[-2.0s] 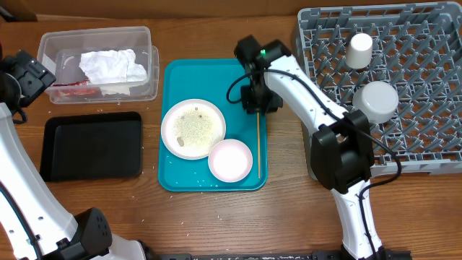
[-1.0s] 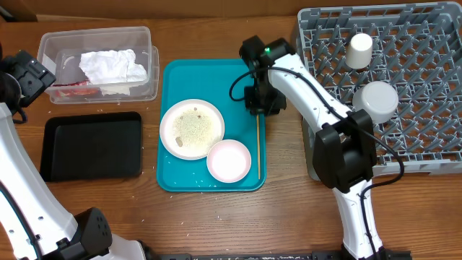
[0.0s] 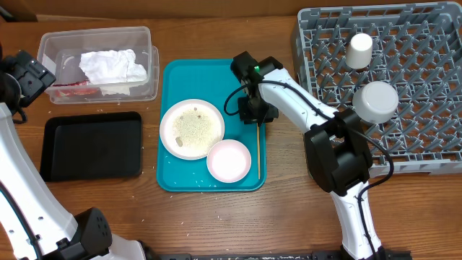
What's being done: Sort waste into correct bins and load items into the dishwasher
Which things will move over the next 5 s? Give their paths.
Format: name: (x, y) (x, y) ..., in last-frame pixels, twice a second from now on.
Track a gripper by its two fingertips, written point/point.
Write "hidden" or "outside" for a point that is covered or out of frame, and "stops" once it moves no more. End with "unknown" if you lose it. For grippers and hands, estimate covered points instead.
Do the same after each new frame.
wooden chopstick: (258, 134) (258, 136) (265, 126) (303, 84) hidden hidden hidden hidden hidden hidden hidden
robot's right gripper: (251, 123)/(261, 122) (249, 125)/(258, 124) (256, 114)/(257, 114) (316, 64)/(316, 64) (316, 77)/(334, 76) (286, 78)/(304, 83) (209, 145)/(235, 136) (202, 173)/(222, 161) (209, 173)/(219, 168) (208, 173)/(213, 170) (211, 175)/(214, 173)

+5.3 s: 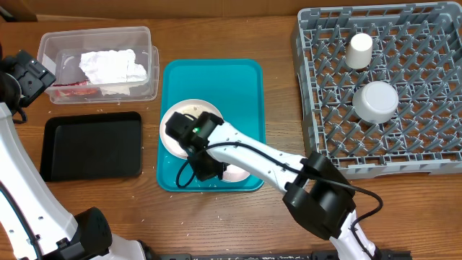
small pink bowl: (232, 160) (266, 97) (381, 65) (386, 55) (391, 45) (396, 35) (398, 44) (404, 56) (407, 61) (407, 64) (406, 67)
robot's right gripper: (215, 172)/(215, 172) (243, 100)/(243, 100) (363, 51)/(363, 51) (424, 5)/(424, 5) outside (408, 20)/(408, 20) (419, 30)/(416, 37) (453, 34)/(451, 49) (420, 22)/(422, 24) (413, 54)/(413, 54) (421, 66)/(421, 66)

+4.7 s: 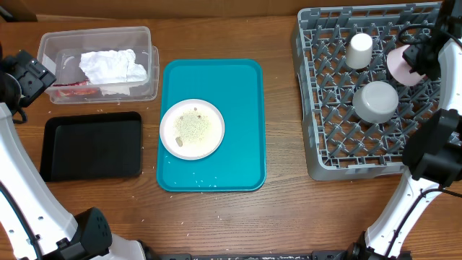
pale pink plate: (192, 129) (192, 129) (192, 129) (192, 129) (192, 129) (192, 129) (192, 129) (192, 129) (192, 129) (186, 134) (182, 131)
leftover rice: (193, 129) (193, 129) (193, 129) (193, 129) (193, 129) (193, 129) (193, 129) (193, 129) (193, 129) (187, 134) (183, 131)
robot's left gripper: (0, 117)/(39, 80) (0, 117)/(39, 80) (0, 117)/(39, 80) (0, 117)/(38, 80) (68, 98)/(95, 61) (190, 113)/(218, 103) (215, 126)/(231, 123) (218, 127)/(227, 126) (223, 127)/(225, 126) (219, 130)/(219, 130) (214, 124)/(214, 124)
robot's right gripper: (416, 68)/(416, 68) (415, 31)/(427, 45) (327, 26)/(352, 46) (403, 38)/(421, 69) (429, 42)/(444, 76) stops

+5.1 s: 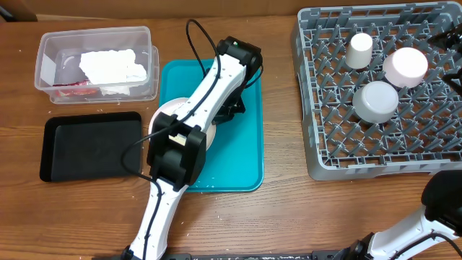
pale pink plate: (183, 129) (128, 118) (105, 128) (95, 128) (95, 125) (96, 123) (96, 121) (99, 118) (102, 115) (105, 112) (141, 118)
leftover rice: (183, 129) (129, 120) (108, 142) (96, 146) (95, 149) (95, 152) stops
robot's left gripper: (213, 122)/(213, 122) (157, 99)/(157, 99) (126, 98)/(126, 98) (98, 95)/(98, 95) (85, 87)/(85, 87) (66, 89)/(66, 88) (74, 95)/(74, 95) (59, 92)/(58, 92) (50, 96)/(50, 96) (88, 87)/(88, 87) (215, 109)/(215, 109)

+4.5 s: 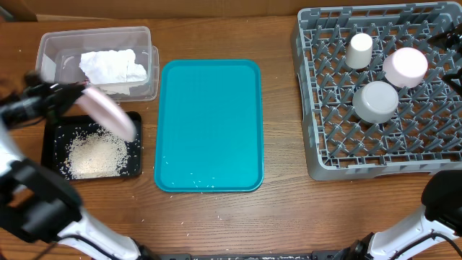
pale pink plate: (105, 112) (141, 118) (176, 125) (212, 131) (212, 131) (212, 131) (212, 131) (212, 131) (212, 134) (216, 132) (299, 31)
robot's left gripper: (88, 87)/(88, 87) (215, 109)/(215, 109) (238, 124)/(245, 123) (212, 100)/(236, 97) (82, 61)/(120, 33) (33, 86)/(67, 53) stops
robot's right gripper: (429, 42)/(444, 76) (429, 42)/(444, 76) (429, 42)/(444, 76) (433, 36)/(448, 69) (423, 28)/(434, 65) (281, 43)/(315, 58) (239, 104)/(273, 106) (239, 129)/(259, 131) (237, 136)/(246, 137) (248, 134)/(248, 134) (339, 44)/(339, 44)

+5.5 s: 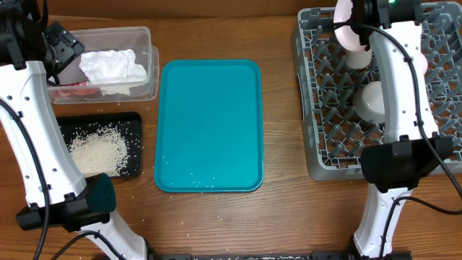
pale pink plate: (353, 17) (350, 27) (347, 35) (344, 42) stops
robot's right gripper: (396, 30)/(396, 30) (385, 40)/(385, 40) (370, 42)/(382, 46) (351, 20)/(389, 37) (397, 55)/(435, 81) (389, 129)/(435, 152) (379, 164)/(424, 178) (381, 177)/(430, 186) (381, 178)/(428, 184) (346, 145)/(384, 144) (342, 143)/(379, 137)

